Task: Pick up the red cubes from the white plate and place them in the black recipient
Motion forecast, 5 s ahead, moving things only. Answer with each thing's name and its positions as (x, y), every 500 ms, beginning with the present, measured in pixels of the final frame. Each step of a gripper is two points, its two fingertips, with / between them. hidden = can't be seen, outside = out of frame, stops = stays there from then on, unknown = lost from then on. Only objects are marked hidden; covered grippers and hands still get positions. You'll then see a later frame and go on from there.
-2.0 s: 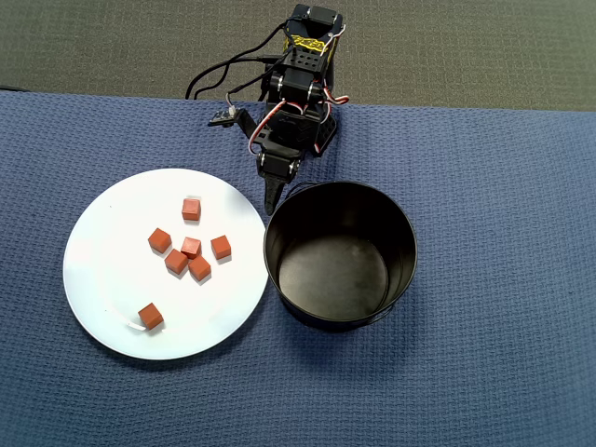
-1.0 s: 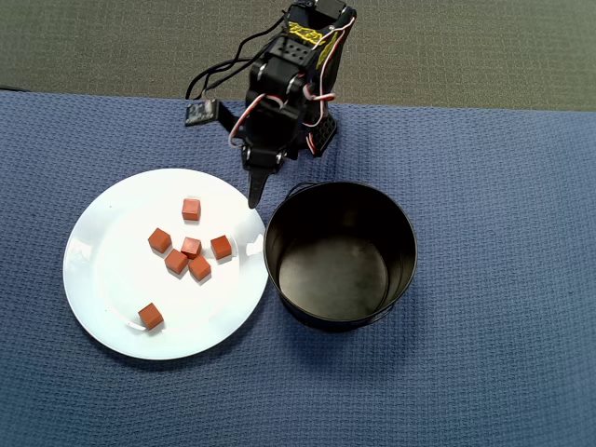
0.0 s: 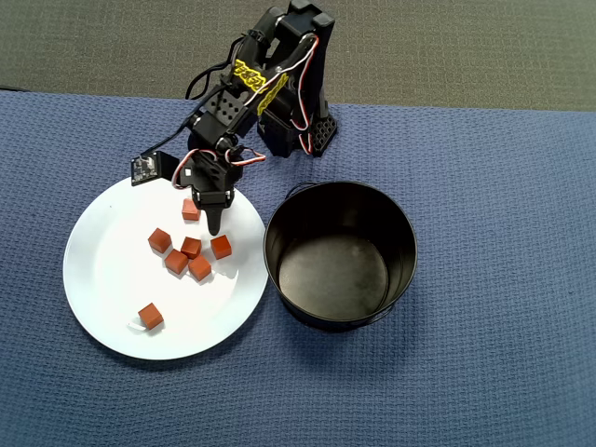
red cube: (191, 210) (191, 211) (189, 209) (237, 210) (343, 279) (366, 295) stops
red cube: (221, 247) (221, 247) (221, 247) (221, 247) (221, 247) (221, 247) (221, 247) (220, 248) (210, 232) (297, 223) (373, 265)
gripper: (211, 209)/(212, 225) (200, 207)/(197, 220) (191, 208)/(191, 211) (228, 207)/(227, 209) (303, 220)/(307, 243) (206, 221)/(210, 245) (200, 234)/(210, 252) (213, 239)/(221, 253) (206, 238)/(207, 240) (290, 224)/(291, 227) (246, 220)/(252, 245)

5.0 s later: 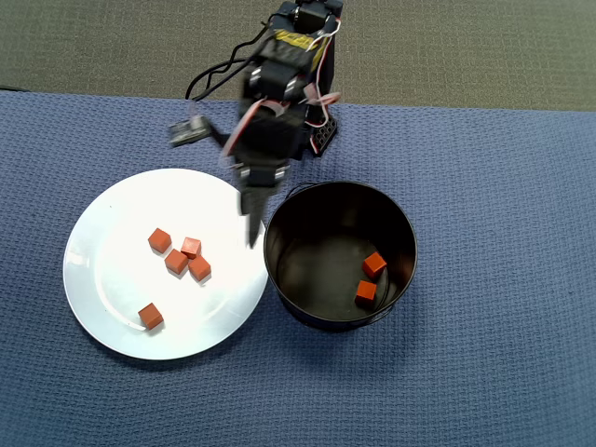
red cube: (199, 267) (199, 267) (199, 267) (199, 267) (199, 267) (200, 268) (202, 267) (250, 263) (309, 259) (358, 264) (358, 264)
gripper: (246, 220)/(252, 245) (193, 238)/(195, 262) (190, 246)/(178, 256) (192, 247)/(175, 255) (206, 260)/(190, 271) (213, 261)/(198, 272) (211, 264)/(207, 267) (192, 251)/(189, 252) (274, 244)/(271, 245) (283, 234)/(284, 253) (199, 231)/(198, 250)

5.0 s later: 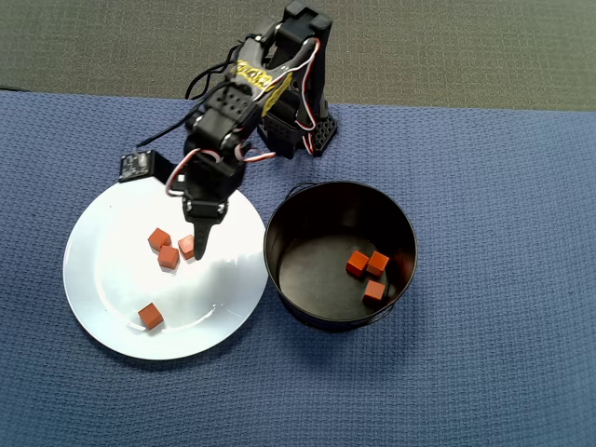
red cube: (358, 264) (358, 264) (358, 264) (358, 264) (358, 264) (358, 262) (359, 257) (361, 253) stops
red cube: (189, 247) (189, 247) (189, 247) (190, 248) (189, 249) (210, 255) (264, 268) (318, 281) (338, 289) (337, 293) (337, 293)
gripper: (199, 231)/(198, 250) (196, 226)/(200, 245) (190, 230)/(199, 248) (192, 242)/(199, 254) (189, 246)/(192, 250) (189, 248)/(190, 251) (192, 238)/(192, 241) (313, 226)/(320, 235) (222, 230)/(232, 257) (170, 223)/(189, 246) (156, 222)/(175, 242)

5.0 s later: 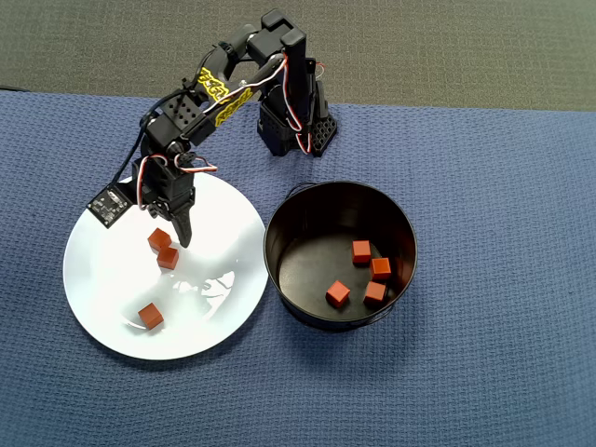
red cube: (159, 240) (159, 240) (153, 235) (146, 229) (149, 230) (210, 219) (294, 223) (325, 273) stops
gripper: (156, 222)/(175, 242) (155, 225)/(172, 242) (142, 231)/(155, 245) (139, 232)/(141, 234) (143, 231)/(145, 234) (200, 222)/(200, 224) (294, 209)/(294, 211) (285, 213)/(290, 229) (190, 233)/(182, 249) (167, 253)/(157, 271) (177, 252)/(168, 271)

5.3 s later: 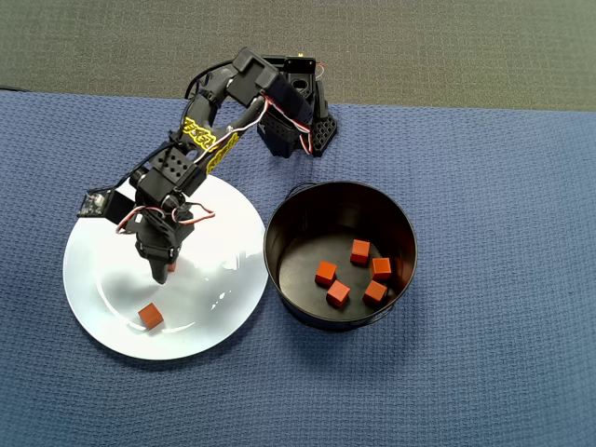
red cube: (325, 273) (325, 273) (325, 273) (330, 271) (348, 270) (359, 270) stops
red cube: (167, 261) (164, 259) (182, 242) (258, 261) (313, 281) (322, 282) stops
gripper: (173, 255)/(167, 272) (172, 256)/(171, 259) (162, 239)/(161, 241) (277, 225)/(277, 227) (271, 223)/(274, 246) (197, 240)/(188, 265) (174, 259)/(187, 287) (155, 276)/(171, 299) (145, 291)/(157, 313) (144, 303)/(154, 323) (144, 310)/(148, 319)

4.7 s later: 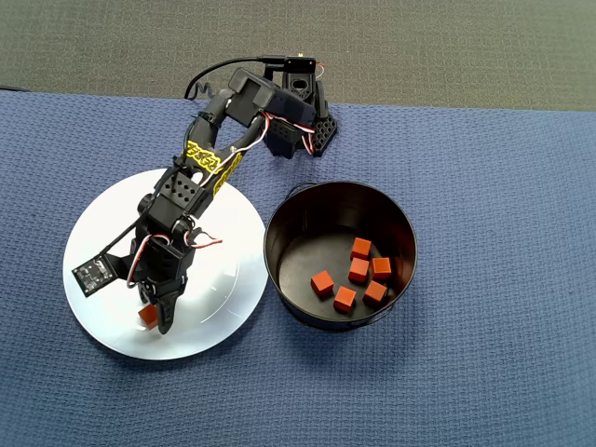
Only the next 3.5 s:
red cube: (322, 282) (322, 282) (322, 282) (322, 282) (324, 282) (333, 281) stops
red cube: (151, 316) (145, 311) (154, 292) (216, 242) (300, 276) (298, 293) stops
gripper: (146, 307)/(156, 325) (144, 311)/(146, 313) (145, 300)/(146, 303) (209, 229)/(209, 231) (282, 211)/(289, 225) (255, 197)/(255, 204) (252, 201)/(251, 204) (267, 203)/(266, 205)

